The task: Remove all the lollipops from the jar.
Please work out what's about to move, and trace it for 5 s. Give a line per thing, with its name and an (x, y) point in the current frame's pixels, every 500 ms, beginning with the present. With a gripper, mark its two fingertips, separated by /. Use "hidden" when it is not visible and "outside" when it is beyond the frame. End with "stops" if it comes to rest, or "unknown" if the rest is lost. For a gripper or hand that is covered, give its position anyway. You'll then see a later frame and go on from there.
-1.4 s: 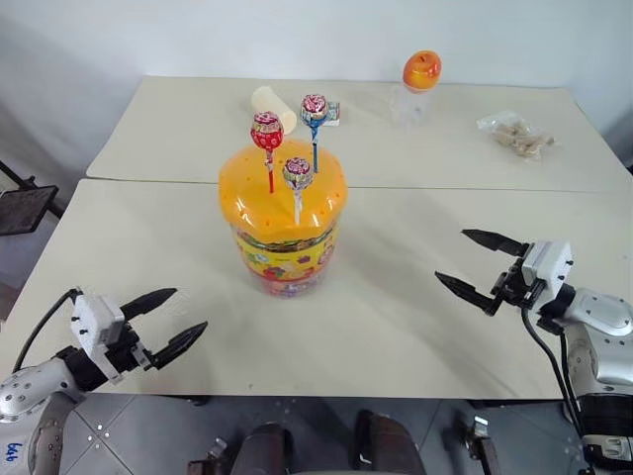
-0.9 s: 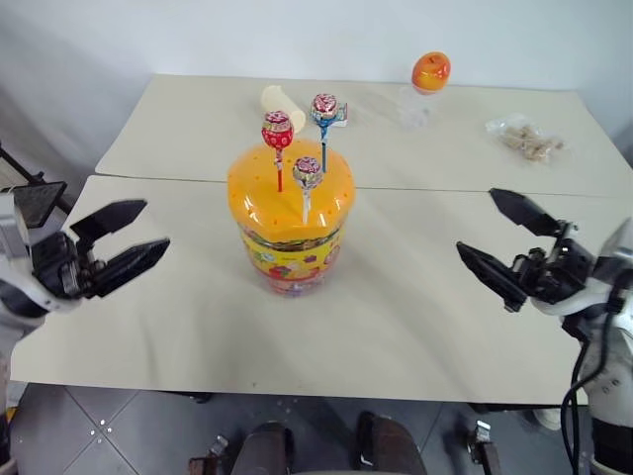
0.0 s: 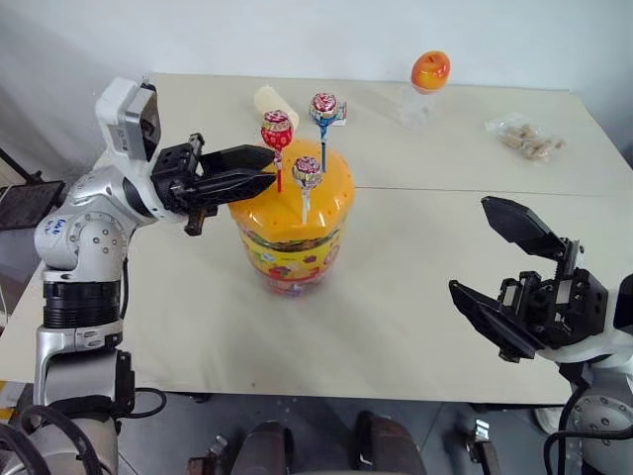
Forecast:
red lollipop: (278, 146) (198, 43) (138, 241) (131, 294) (141, 267) stops
blue lollipop: (323, 127) (318, 126) (329, 126) (315, 126) (306, 127) (295, 126) (357, 43) (399, 144) (440, 245) (456, 287) (453, 286)
pink lollipop with white stick: (307, 185) (297, 183) (308, 183) (296, 185) (287, 187) (278, 186) (275, 189) (270, 190) (266, 191) (267, 195) (267, 206)
left gripper: (275, 153)/(276, 177) (202, 62)/(207, 68) (134, 252)/(137, 255) (129, 287)/(143, 299) (143, 182)/(160, 223) (150, 171)/(161, 214) (156, 161)/(164, 214) (160, 179)/(168, 232) (164, 196)/(172, 251) (155, 201)/(165, 250) (168, 206)/(177, 255)
right gripper: (482, 200)/(449, 283) (469, 194)/(439, 287) (403, 259)/(407, 346) (382, 220)/(379, 287) (346, 115)/(325, 161) (299, 141)/(292, 178) (330, 76)/(327, 83) (368, 126)/(364, 147) (405, 176)/(400, 210) (347, 178)/(344, 218) (274, 211)/(272, 225)

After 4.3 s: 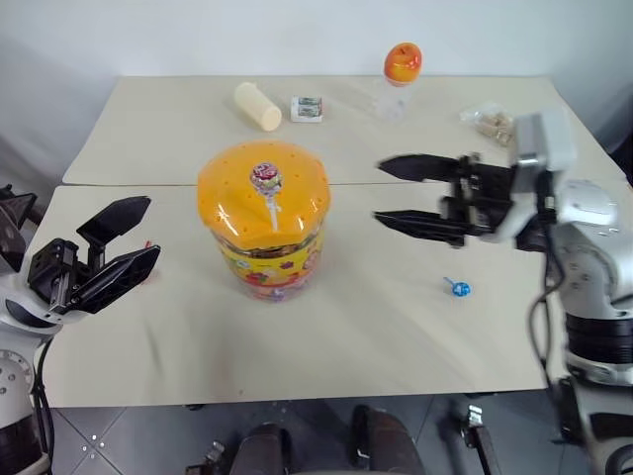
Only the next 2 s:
pink lollipop with white stick: (267, 191) (267, 202) (336, 146) (469, 139) (504, 286)
left gripper: (150, 199)/(160, 247) (163, 204)/(172, 253) (183, 206)/(189, 263) (216, 224)/(215, 295) (237, 254)/(231, 327)
right gripper: (377, 165)/(373, 215) (303, 198)/(301, 222) (317, 163)/(315, 173) (448, 160)/(444, 168) (517, 291)/(512, 302)

